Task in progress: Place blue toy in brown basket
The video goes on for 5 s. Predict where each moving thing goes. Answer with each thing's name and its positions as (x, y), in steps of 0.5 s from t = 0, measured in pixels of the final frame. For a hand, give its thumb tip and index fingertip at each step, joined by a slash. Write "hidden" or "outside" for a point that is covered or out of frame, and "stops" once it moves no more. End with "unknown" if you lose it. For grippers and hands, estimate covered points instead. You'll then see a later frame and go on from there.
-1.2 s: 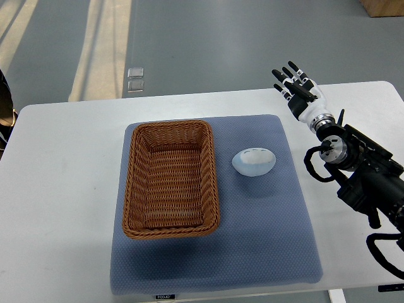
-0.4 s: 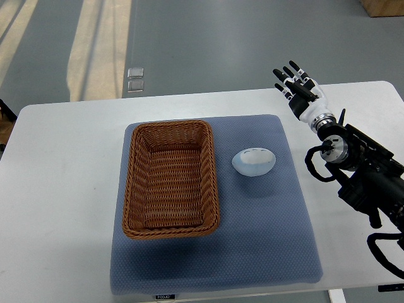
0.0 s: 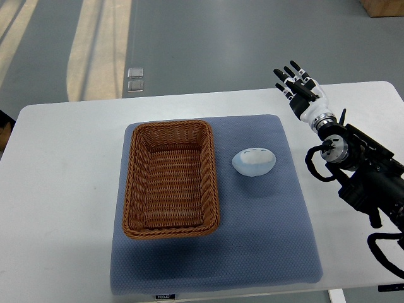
light blue plush toy: (254, 162) (254, 162) (254, 162) (254, 162) (254, 162) (254, 162) (255, 164) (246, 136) (193, 138) (170, 159) (158, 182)
black and white robot hand: (287, 82)/(291, 62) (315, 60)/(321, 35) (300, 83)/(290, 52) (272, 118)/(242, 81) (271, 159)/(241, 126) (262, 175)/(236, 146) (255, 172)/(242, 151) (246, 141)/(237, 122) (195, 144)/(184, 122) (175, 164)/(159, 135) (167, 184)/(144, 149)

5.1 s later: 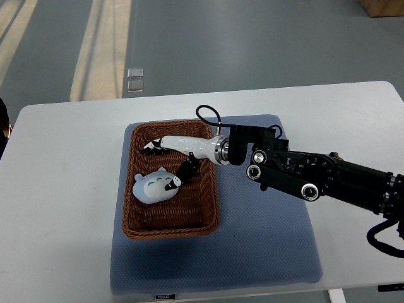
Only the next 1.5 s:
black and white robot hand: (165, 189)/(141, 152) (204, 153)/(191, 121) (243, 117)/(240, 89) (282, 81)/(290, 58)

